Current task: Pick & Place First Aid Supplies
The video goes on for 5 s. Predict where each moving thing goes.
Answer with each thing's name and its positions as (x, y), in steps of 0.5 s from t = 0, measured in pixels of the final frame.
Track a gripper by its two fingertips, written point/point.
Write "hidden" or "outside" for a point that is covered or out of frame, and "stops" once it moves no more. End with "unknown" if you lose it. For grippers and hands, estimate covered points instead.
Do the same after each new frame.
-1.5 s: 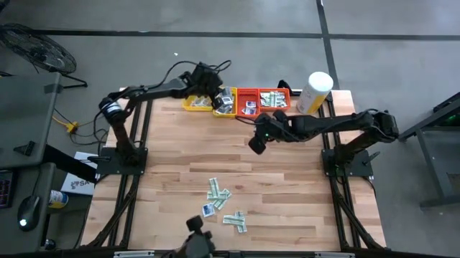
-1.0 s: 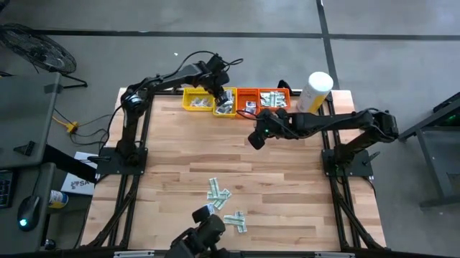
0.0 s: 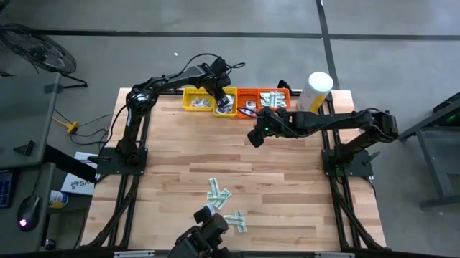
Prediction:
green and white wrapped bandage: (214, 188) (214, 188) (214, 188) (214, 188) (214, 188) (214, 188) (214, 188) (215, 190) (215, 191) (215, 191) (227, 172)
robot's left gripper: (222, 95)/(223, 96) (220, 90)/(223, 95) (215, 110)/(218, 114) (215, 131)/(218, 137) (214, 162)/(216, 168) (213, 176)/(215, 182) (211, 178)/(213, 184) (209, 186)/(210, 191) (210, 187)/(210, 189) (211, 188)/(211, 188) (222, 171)/(222, 171)
robot's right gripper: (255, 127)/(260, 123) (255, 130)/(259, 126) (254, 142)/(256, 136) (263, 157)/(265, 151) (267, 172)/(267, 166) (268, 179)/(268, 172) (269, 180)/(269, 173) (268, 179)/(269, 172) (268, 178)/(268, 171) (268, 178)/(268, 171) (264, 173)/(265, 166)

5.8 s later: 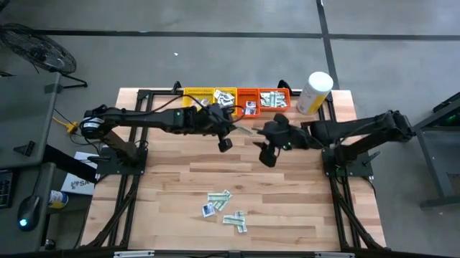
green and white wrapped bandage: (243, 129) (246, 126) (249, 123) (252, 120) hidden hidden hidden hidden hidden hidden hidden
robot's left gripper: (236, 127)/(236, 127) (243, 122)/(243, 122) (243, 122)/(243, 122) (243, 119)/(243, 121) (224, 102)/(226, 107) (215, 95)/(217, 100) (210, 96)/(211, 100) stops
robot's right gripper: (254, 144)/(257, 135) (254, 132)/(258, 123) (256, 128)/(257, 126) (260, 124)/(260, 124) (279, 106)/(279, 106) (271, 99)/(271, 99) (267, 100)/(267, 100) (264, 100)/(264, 100) (265, 102)/(265, 102) (265, 102)/(266, 103) (265, 102)/(269, 104)

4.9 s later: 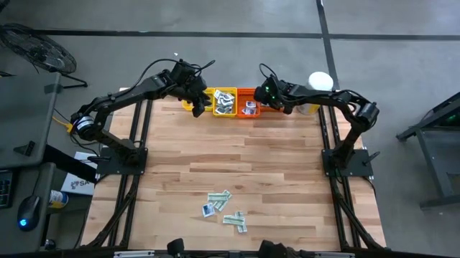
robot's left gripper: (210, 99)/(211, 104) (210, 99)/(211, 104) (210, 99)/(211, 104) (210, 99)/(211, 104) (210, 99)/(211, 104) (202, 110)/(204, 114) (196, 144)/(198, 147) (203, 177)/(204, 182) (209, 185)/(214, 186) (211, 193)/(216, 195) (217, 193)/(218, 198)
robot's right gripper: (264, 102)/(268, 104) (269, 101)/(274, 103) (267, 99)/(268, 99) (267, 99)/(267, 99) (265, 94)/(265, 94) (263, 88)/(263, 88) (255, 123)/(255, 123) (263, 152)/(263, 152) (265, 165)/(265, 165) (267, 170)/(267, 170) (268, 170)/(268, 170)

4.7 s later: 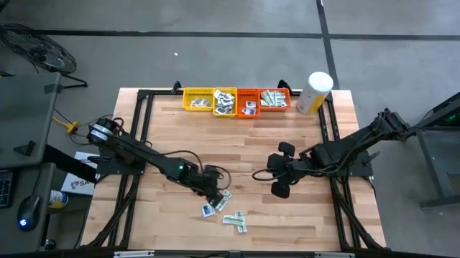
green and white wrapped bandage: (218, 196) (218, 196) (219, 196) (219, 196) (222, 194) (239, 174) (255, 150) (258, 145) (259, 145) (262, 142) hidden
robot's left gripper: (215, 193)/(218, 196) (213, 190)/(214, 196) (210, 191)/(210, 197) (207, 197)/(207, 198) (211, 192)/(211, 192) (233, 169)/(233, 169) (248, 143)/(248, 143) (255, 140)/(255, 140) (254, 140)/(254, 140) (252, 136)/(252, 137) (220, 113)/(221, 118)
robot's right gripper: (267, 171)/(267, 171) (269, 170)/(269, 170) (271, 171)/(271, 171) (272, 171)/(272, 171) (272, 171)/(272, 171) (264, 165)/(264, 165) (259, 156)/(263, 149) (253, 149)/(259, 138) (256, 143)/(258, 139) (256, 139)/(256, 139) (261, 115)/(261, 115)

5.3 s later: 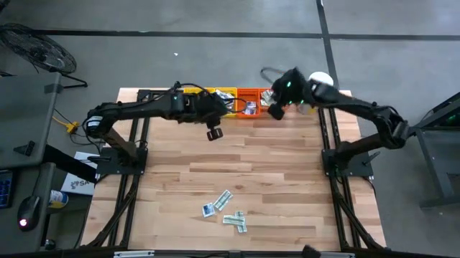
robot's left gripper: (219, 112)/(220, 116) (225, 128)/(225, 132) (221, 134)/(221, 136) (223, 132)/(223, 135) (223, 132)/(223, 135) (223, 132)/(223, 135) (215, 140)/(215, 143) (204, 162)/(204, 165) (205, 185)/(206, 187) (200, 198)/(202, 200) (198, 202)/(201, 204)
robot's right gripper: (270, 98)/(270, 98) (270, 93)/(270, 93) (267, 98)/(267, 98) (269, 96)/(270, 96) (272, 97)/(275, 94) (268, 84)/(273, 79) (258, 108)/(261, 104) (258, 132)/(259, 126) (259, 153)/(260, 146) (250, 178)/(251, 170) (235, 200)/(235, 199)

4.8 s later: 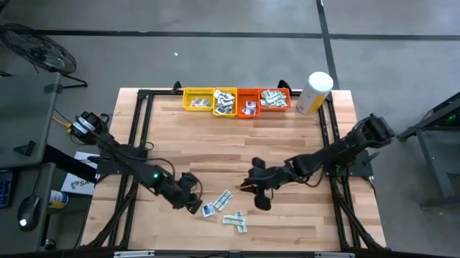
blue and white square packet: (208, 210) (208, 210) (208, 210) (207, 209) (207, 210) (208, 211) (208, 212) (208, 212) (212, 210) (217, 187) (221, 166)
robot's left gripper: (198, 201)/(200, 203) (201, 205)/(204, 207) (201, 205)/(203, 206) (200, 204)/(203, 206) (201, 204)/(203, 206) (199, 208)/(202, 210) (203, 209)/(207, 212) (204, 209)/(205, 209) (206, 208)/(206, 208) (209, 186)/(209, 186) (216, 149)/(216, 149)
robot's right gripper: (241, 190)/(241, 187) (220, 211)/(220, 211) (214, 222)/(214, 222) (212, 212)/(212, 212) (213, 212)/(213, 212) (214, 211)/(214, 211) (215, 212)/(215, 212) (215, 213)/(215, 213) (220, 214)/(220, 214) (226, 195)/(226, 194) (234, 157)/(235, 151)

